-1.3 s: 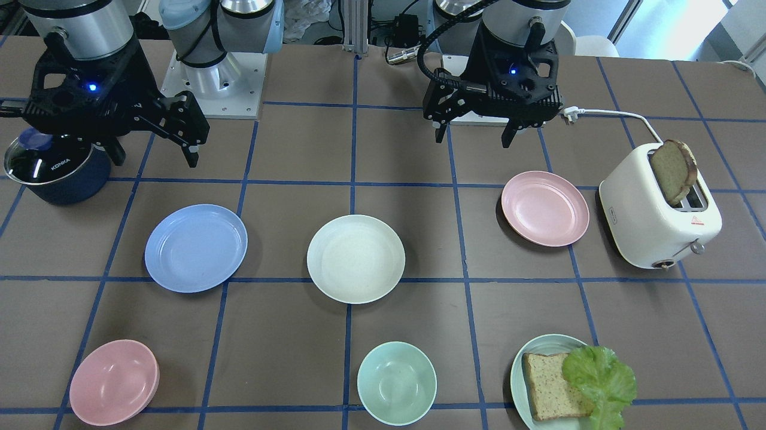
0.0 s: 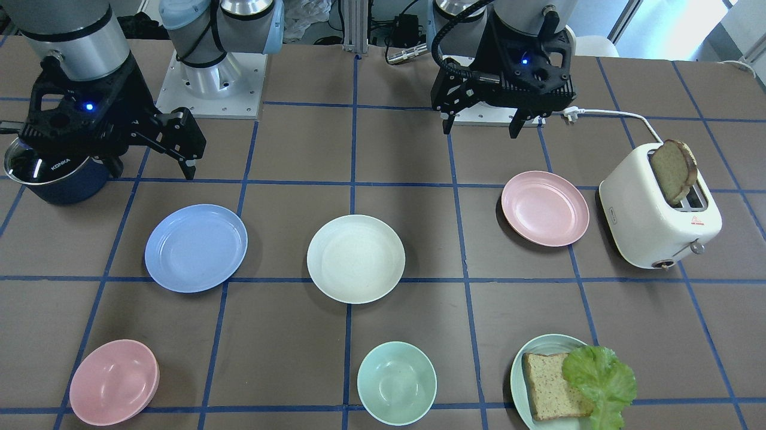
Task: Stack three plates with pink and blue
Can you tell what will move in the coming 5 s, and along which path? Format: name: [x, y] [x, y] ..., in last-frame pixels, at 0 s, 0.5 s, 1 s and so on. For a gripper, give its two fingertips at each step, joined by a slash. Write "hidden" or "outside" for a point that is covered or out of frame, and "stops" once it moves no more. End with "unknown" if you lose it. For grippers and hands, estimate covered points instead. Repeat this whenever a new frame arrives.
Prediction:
blue plate: [196, 247] [196, 247] [196, 247] [196, 247] [198, 248] [200, 248] [201, 249] [191, 251] [182, 253] [172, 255] [167, 257]
pink plate: [545, 208] [545, 208] [545, 208] [545, 208] [545, 208] [545, 208] [544, 208] [540, 214] [535, 219] [529, 225] [463, 240]
robot's left gripper: [509, 135]/[448, 131] [518, 136]/[458, 134] [517, 137]/[457, 134] [525, 146]/[472, 148] [535, 189]/[492, 194] [523, 195]/[492, 200] [516, 197]/[489, 201] [503, 200]/[499, 201] [501, 210]/[499, 210] [482, 222]/[481, 222] [416, 244]/[414, 244]
robot's right gripper: [189, 175]/[123, 173] [195, 197]/[133, 195] [163, 227]/[106, 223] [154, 247]/[107, 244] [175, 247]/[141, 246] [170, 246]/[141, 245] [166, 248]/[157, 248] [155, 245]/[154, 245] [129, 247]/[127, 247] [122, 251]/[120, 251] [120, 252]/[119, 252]

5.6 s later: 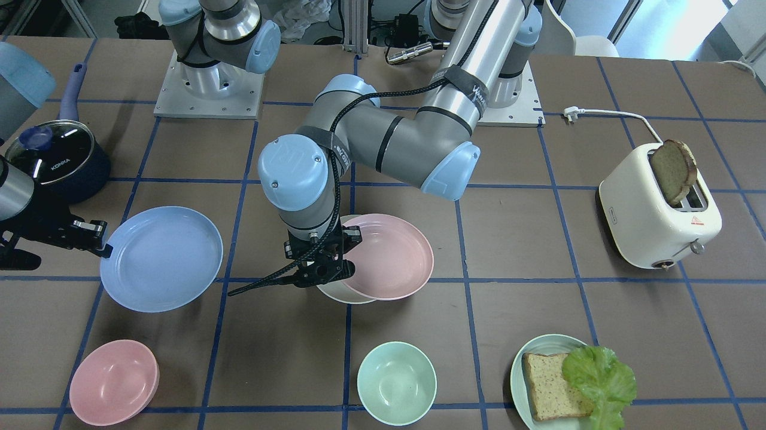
blue plate: [162, 259] [158, 260] [158, 259] [167, 255] [198, 249] [269, 242] [314, 242] [347, 245] [351, 256] stops
pink plate: [384, 257] [371, 254] [361, 253] [358, 254] [357, 256] [357, 256] [357, 256] [357, 256] [357, 256] hidden hidden
robot's left gripper: [334, 259]/[333, 260] [319, 255]/[318, 255] [314, 253]/[312, 254] [324, 251]/[299, 256] [397, 233]/[344, 238] [480, 202]/[425, 206] [515, 189]/[462, 194] [526, 170]/[469, 172] [527, 165]/[470, 166] [530, 162]/[473, 164] [532, 161]/[475, 163]
robot's right gripper: [110, 253]/[109, 253] [104, 254]/[102, 254] [102, 255]/[100, 255] [101, 251]/[99, 251] [136, 241]/[134, 241] [214, 230]/[213, 230] [285, 226]/[284, 226] [302, 229]/[301, 229] [308, 244]/[297, 242] [290, 262]/[264, 259] [214, 259]/[181, 256]

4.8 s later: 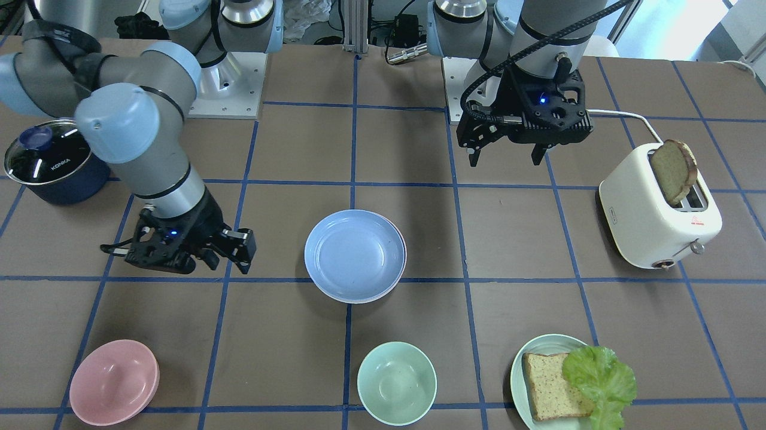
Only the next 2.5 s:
robot's right gripper: [249, 267]/[220, 264] [195, 232]/[158, 230] [200, 192]/[149, 191] [207, 183]/[143, 182] [211, 174]/[147, 174] [212, 170]/[149, 169]

